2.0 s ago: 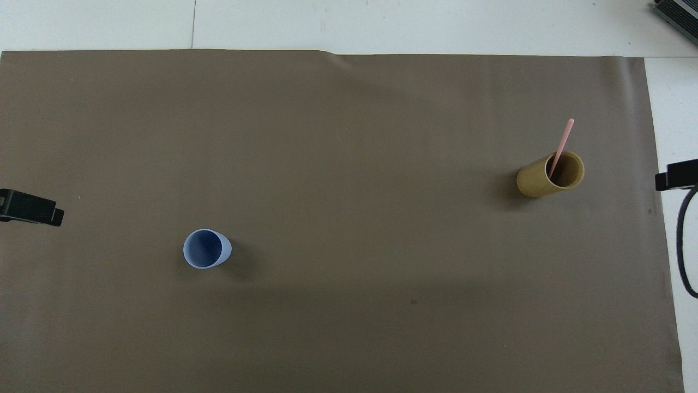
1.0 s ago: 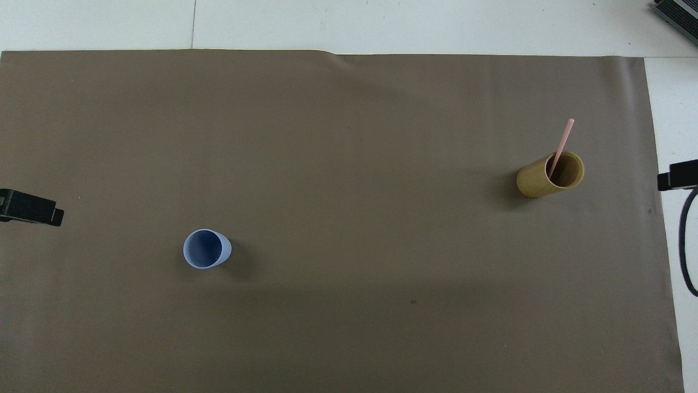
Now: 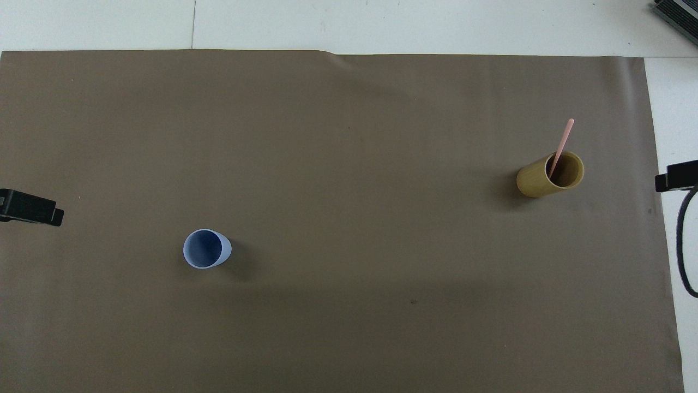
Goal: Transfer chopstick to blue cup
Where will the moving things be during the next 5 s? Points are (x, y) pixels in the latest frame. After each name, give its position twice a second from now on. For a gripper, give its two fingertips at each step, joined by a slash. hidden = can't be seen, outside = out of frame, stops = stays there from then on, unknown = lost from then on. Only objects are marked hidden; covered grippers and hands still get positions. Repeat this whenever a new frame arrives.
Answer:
blue cup: (207, 249) (207, 249) (207, 249) (207, 249) (207, 249) (207, 249) (207, 249) (208, 248) (202, 210) (275, 205) (355, 226)
robot's left gripper: (53, 217)/outside (53, 217)/outside (53, 217)/outside (112, 218)/(57, 221) (179, 237)/(131, 241) (192, 243)/(147, 247) (204, 243)/(161, 245) (193, 245)/(184, 245) (180, 207)/(178, 207) (253, 203)/(251, 203) (336, 223)/(334, 223)

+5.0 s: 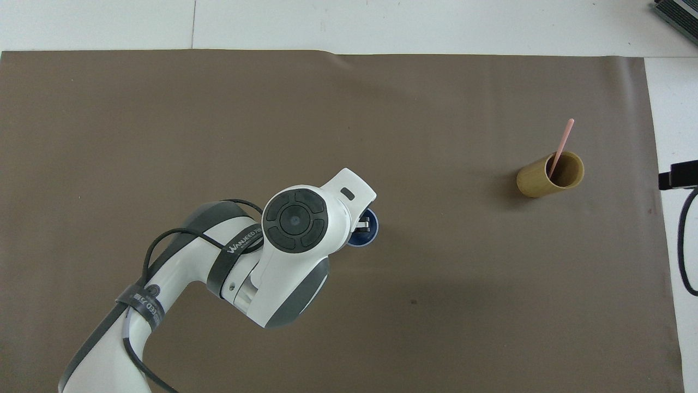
robot's left gripper: (338, 224)/(336, 224) (341, 223)/(339, 223) (344, 224)/(342, 225) (344, 225)/(342, 225) (344, 227)/(342, 227) (348, 226)/(345, 226) (359, 223)/(334, 228) (335, 202)/(292, 213) (206, 188)/(154, 195) (105, 188)/(47, 186) (77, 189)/(13, 186)
robot's right gripper: outside/(665, 181) outside/(664, 182) outside/(663, 182) outside/(662, 181) outside/(658, 180) outside/(659, 176) outside/(657, 175) (676, 126)/(617, 125) (610, 98)/(563, 98) (574, 117)/(538, 119) (563, 119)/(559, 120)

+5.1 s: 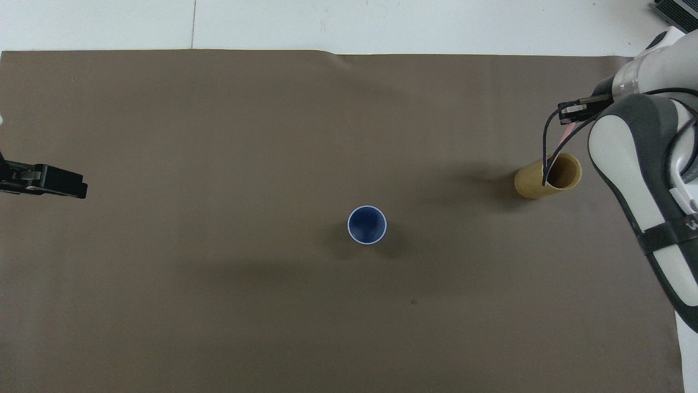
pink chopstick: (556, 153) (591, 152) (552, 160) (426, 176) (377, 214) (371, 219) (369, 214) (367, 208) stops
robot's right gripper: (566, 118)/(562, 119) (611, 113)/(606, 113) (569, 113)/(564, 114) (434, 135)/(429, 136) (383, 173)/(378, 174) (374, 179)/(369, 180) (384, 175)/(362, 180) (462, 146)/(412, 148) (609, 173)/(551, 162) (667, 169)/(604, 156) (668, 168)/(604, 157)

